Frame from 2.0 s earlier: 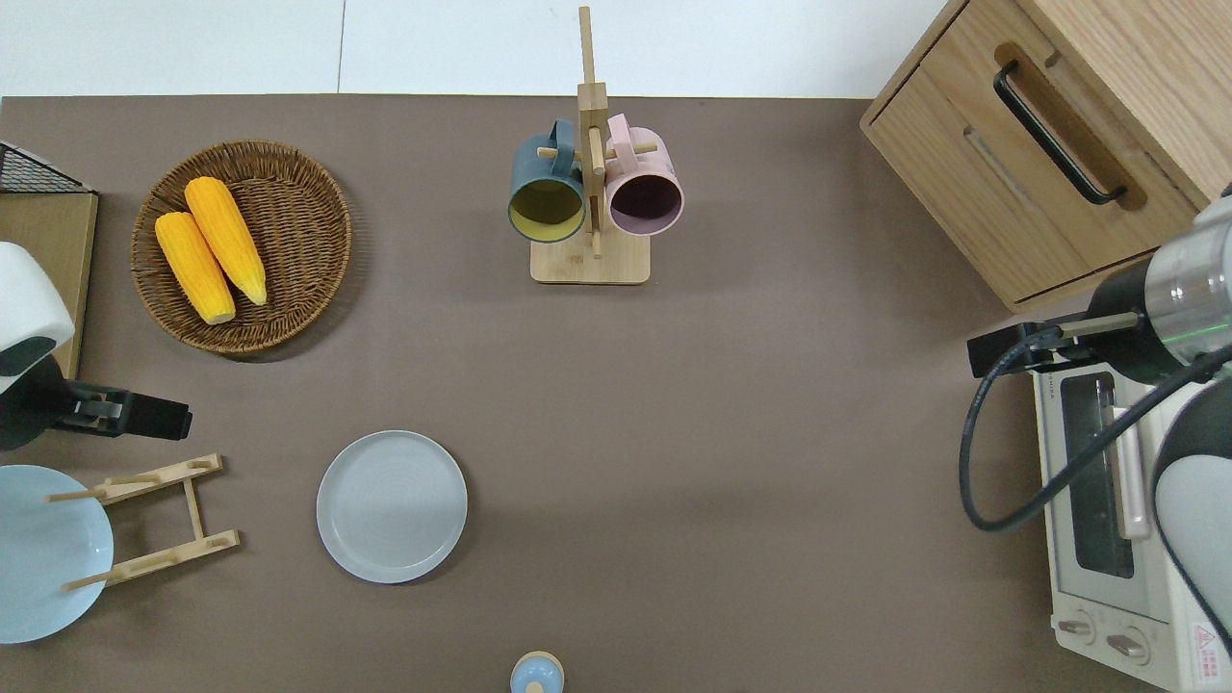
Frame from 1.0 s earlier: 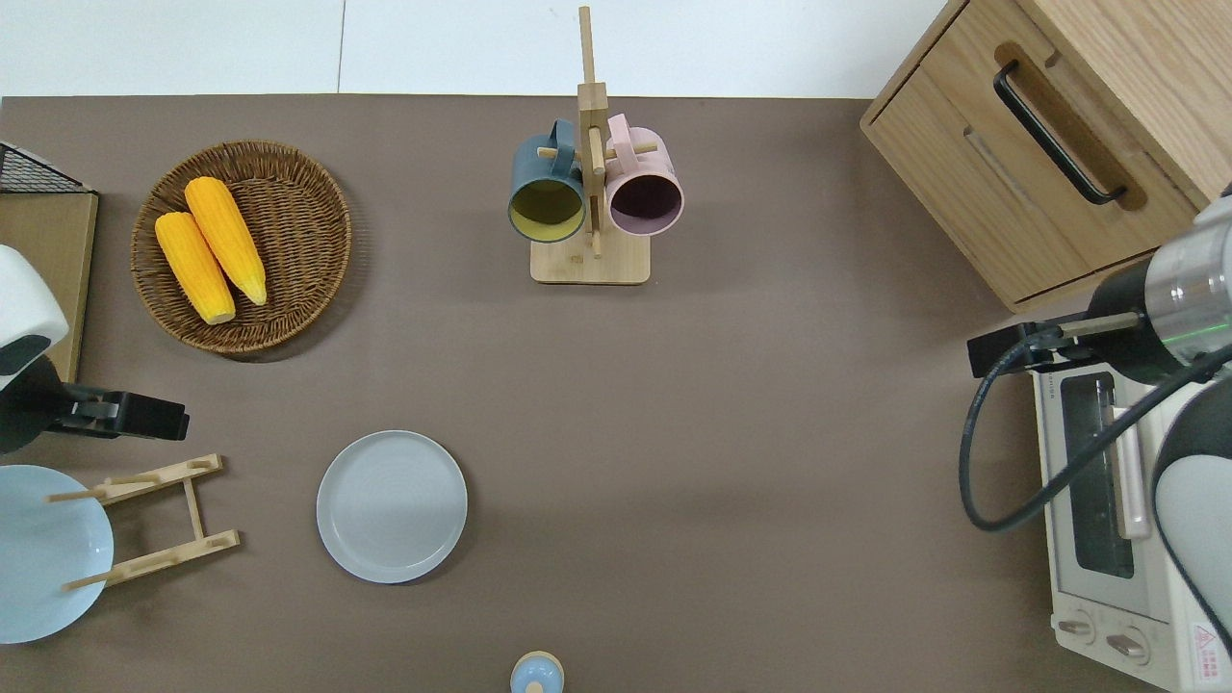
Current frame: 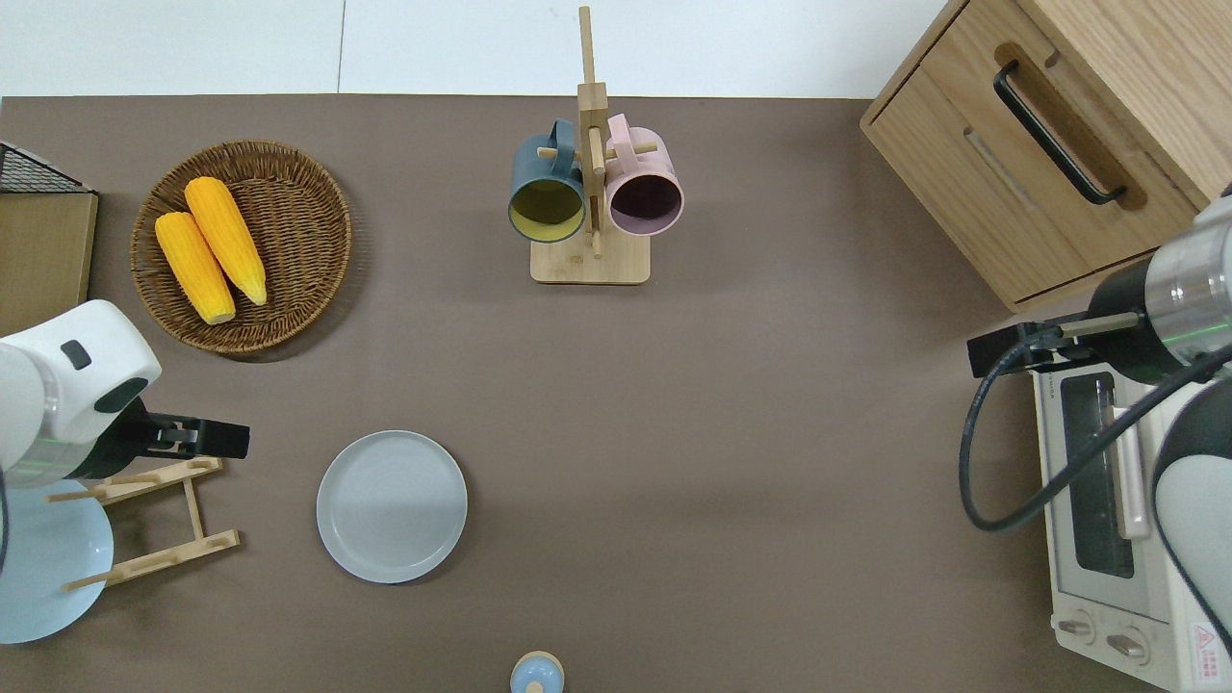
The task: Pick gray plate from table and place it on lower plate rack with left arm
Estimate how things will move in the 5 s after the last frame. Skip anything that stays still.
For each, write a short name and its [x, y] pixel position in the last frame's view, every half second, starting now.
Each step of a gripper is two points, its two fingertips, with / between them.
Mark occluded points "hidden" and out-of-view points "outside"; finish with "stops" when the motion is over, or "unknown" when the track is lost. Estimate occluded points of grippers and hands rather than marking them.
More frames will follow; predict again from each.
gray plate: [391, 506] [391, 506] [391, 506] [391, 506] [391, 506] [391, 506] [391, 506] [394, 505] [398, 502] [393, 497] [371, 484]
robot's left gripper: [241, 445]/[151, 441] [299, 466]/[218, 461] [330, 479]/[255, 475] [343, 488]/[271, 484] [349, 493]/[279, 490] [362, 492]/[294, 489] [368, 490]/[302, 487] [350, 486]/[326, 485] [340, 486]/[334, 486] [333, 487]/[331, 487] [297, 473]/[296, 473]

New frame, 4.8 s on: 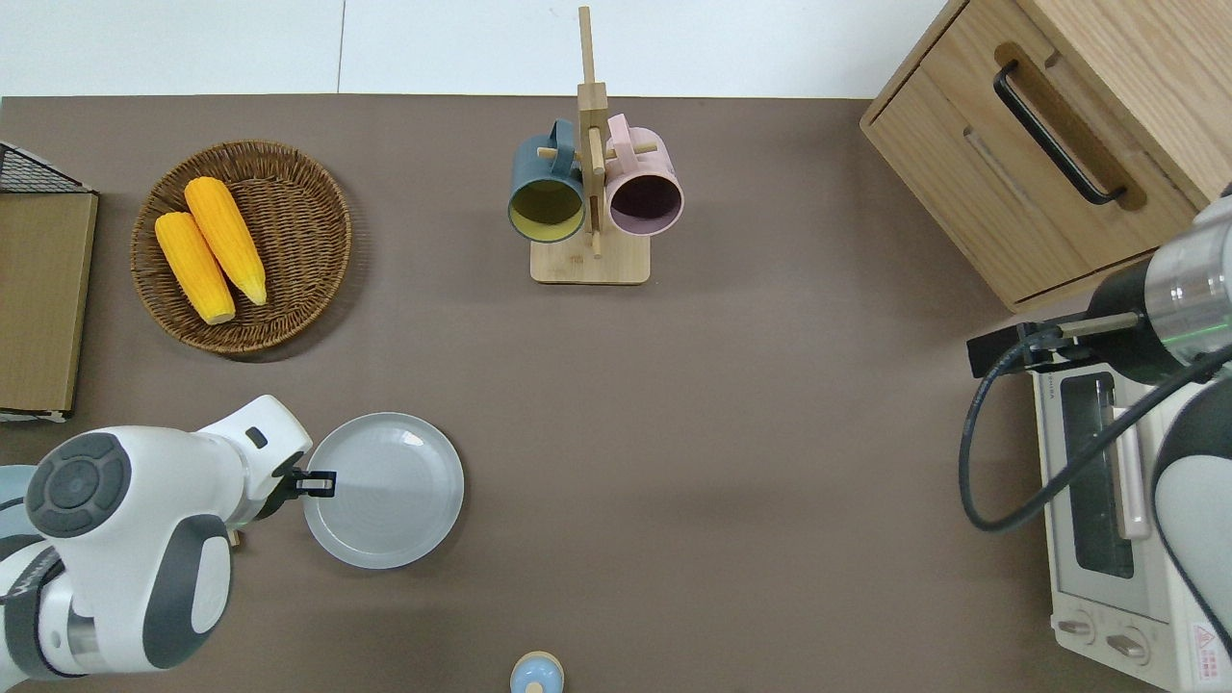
gray plate: [383, 489] [351, 477] [310, 477] [266, 482] [204, 495] [141, 508] [102, 518] hidden hidden [141, 533] [139, 535]
robot's left gripper: [312, 483]/[311, 483] [274, 472]/[273, 473] [234, 470]/[233, 470] [175, 480]/[173, 480] [105, 490]/[104, 490] [23, 502]/[21, 502] outside outside [9, 530]/[8, 530] [59, 530]/[57, 530] [58, 528]/[56, 529]

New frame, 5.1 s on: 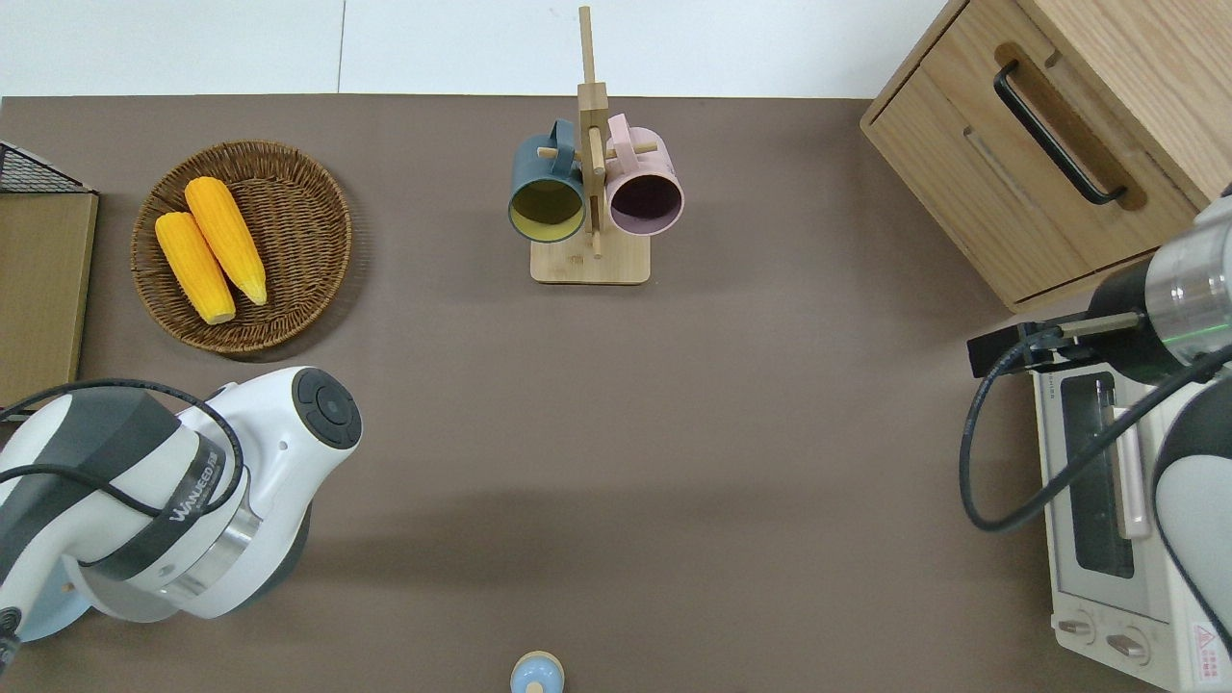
robot's left gripper: [57, 528]/[55, 528] [55, 527]/[54, 527] [52, 526]/[50, 526] [55, 527]/[53, 528] [59, 527]/[57, 527] [62, 526]/[61, 526] [89, 526]/[39, 525] [124, 508]/[23, 509] [185, 452]/[70, 460] [242, 399]/[132, 414] [251, 395]/[139, 407]

